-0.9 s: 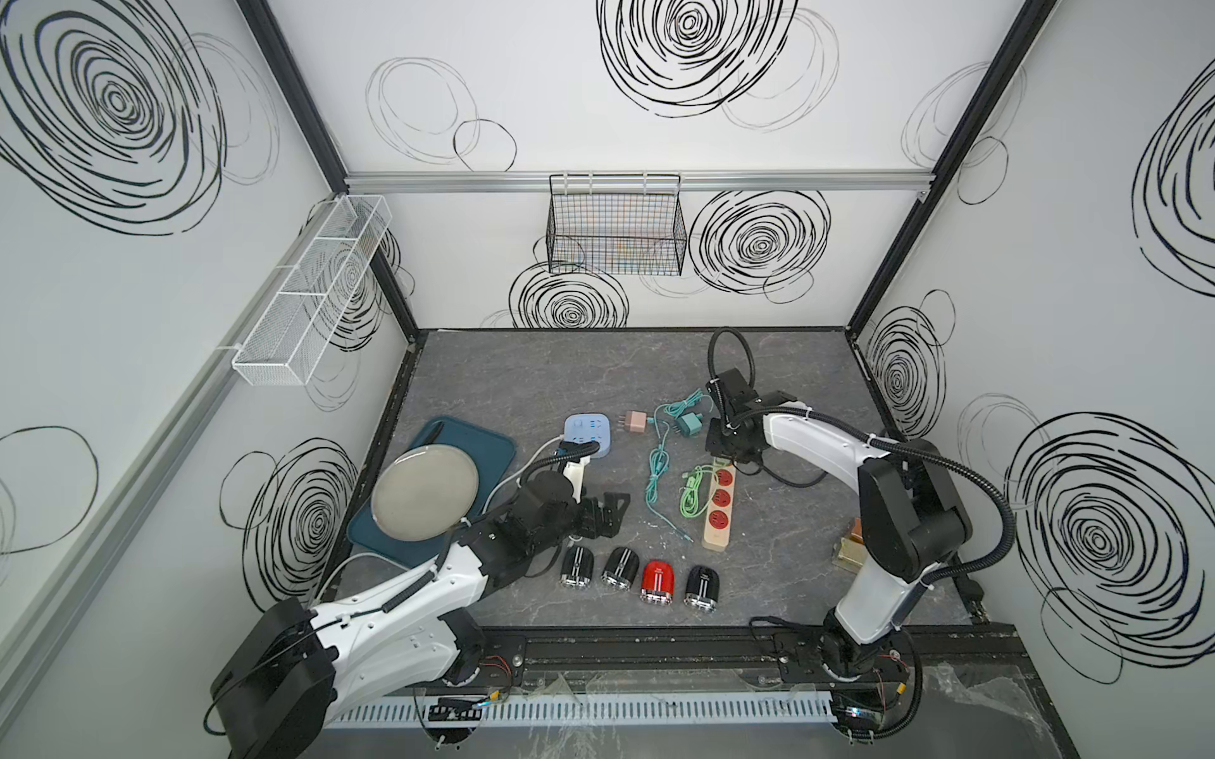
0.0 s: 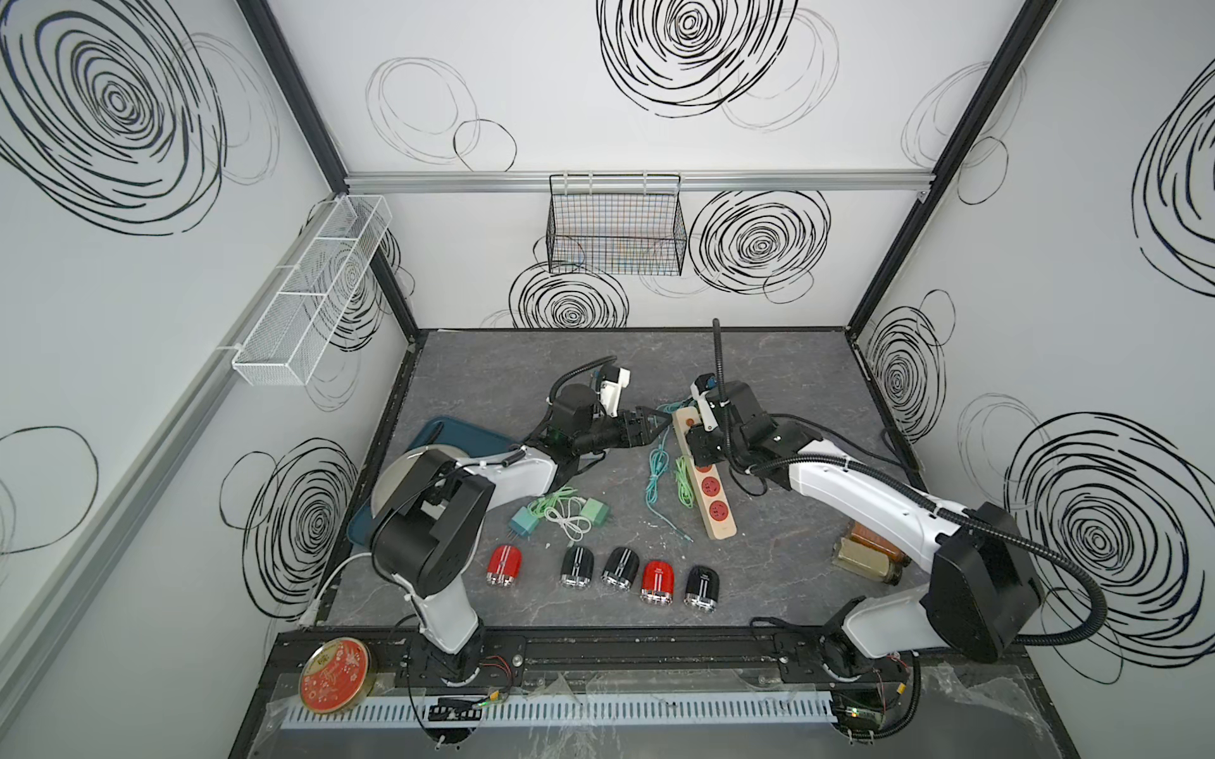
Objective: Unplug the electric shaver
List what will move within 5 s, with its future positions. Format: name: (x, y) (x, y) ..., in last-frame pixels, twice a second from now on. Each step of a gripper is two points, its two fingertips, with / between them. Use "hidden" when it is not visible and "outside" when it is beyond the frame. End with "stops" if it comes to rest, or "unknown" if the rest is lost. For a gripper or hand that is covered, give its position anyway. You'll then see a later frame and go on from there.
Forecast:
beige power strip with red sockets: (704, 474) (704, 474) (704, 477) (705, 479) (706, 482) (706, 484) (701, 480) (727, 478) (746, 484) (742, 489) (737, 492)
green plug adapter: hidden hidden hidden hidden (707, 450) (708, 451) (714, 438) (738, 433) (733, 450) (724, 423) (723, 417)
light green coiled cable: (683, 484) (683, 486) (683, 488) (684, 488) (685, 490) (685, 491) (682, 488) (708, 488) (728, 502) (726, 482) (725, 475)
robot's left gripper: (651, 421)/(673, 419) (680, 426)/(698, 424) (688, 426)/(696, 425) (690, 425)/(697, 425) (692, 430)/(700, 430) (693, 428)/(700, 429) (688, 427)/(695, 427) (716, 426)/(724, 425) (736, 433)/(745, 430) (730, 439)/(743, 437) (719, 439)/(746, 438)
robot's right gripper: (688, 438)/(701, 434) (688, 441)/(700, 437) (689, 443)/(701, 439) (695, 444)/(707, 441) (697, 451)/(710, 447) (698, 450)/(711, 447) (704, 439)/(717, 437) (729, 432)/(743, 431) (723, 454)/(735, 453) (713, 419)/(721, 417) (723, 420)/(733, 420)

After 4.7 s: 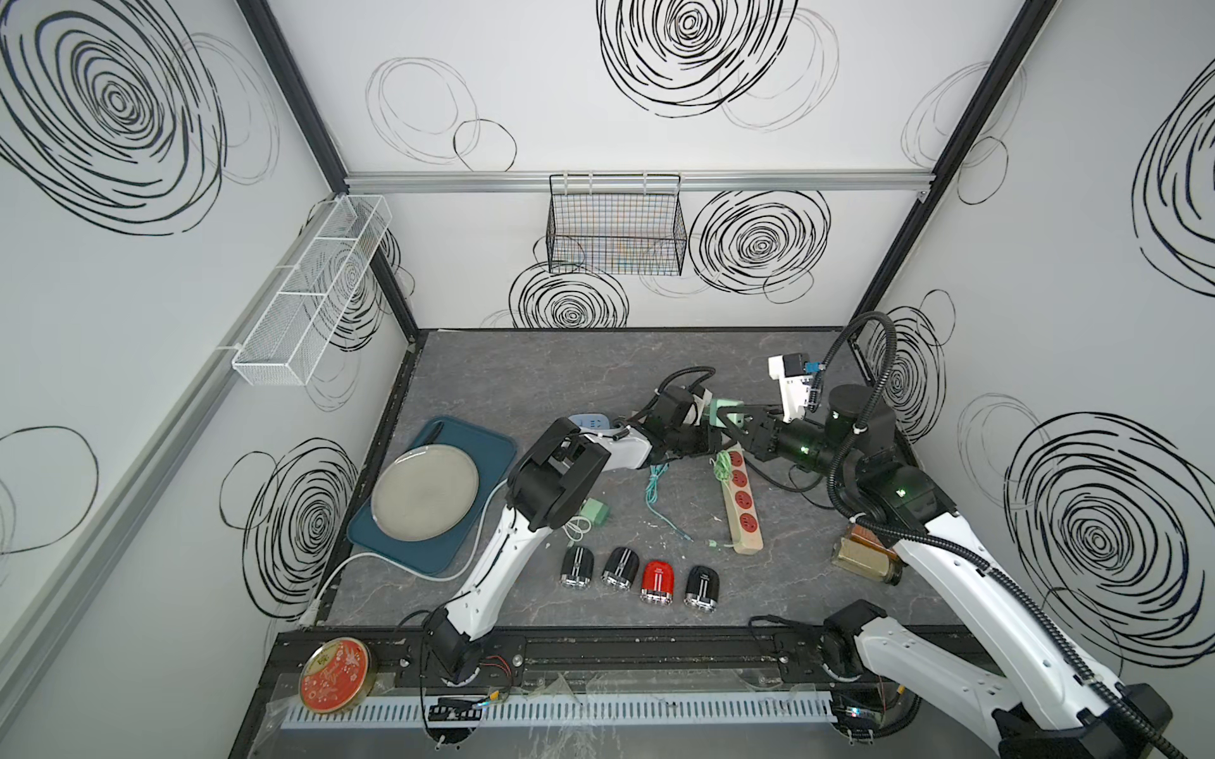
green plug adapter: (725, 412) (722, 420) (714, 428) (688, 441) stops
light green coiled cable: (723, 471) (726, 478) (723, 482) (702, 480) stops
robot's left gripper: (723, 445)/(740, 443) (710, 435)/(742, 435) (661, 408)/(698, 409) (603, 445)/(643, 451) (570, 453)/(613, 459) (546, 443)/(592, 446) (502, 428)/(548, 423) (462, 442)/(512, 436) (468, 439)/(517, 437) stops
robot's right gripper: (719, 411)/(728, 410) (721, 424)/(732, 423) (705, 425)/(715, 425) (678, 438)/(686, 439) (675, 454)/(684, 456) (681, 441)/(703, 444) (702, 421)/(742, 421) (764, 421)/(812, 430) (802, 434)/(854, 445) (802, 437)/(854, 445) (779, 444)/(825, 446)

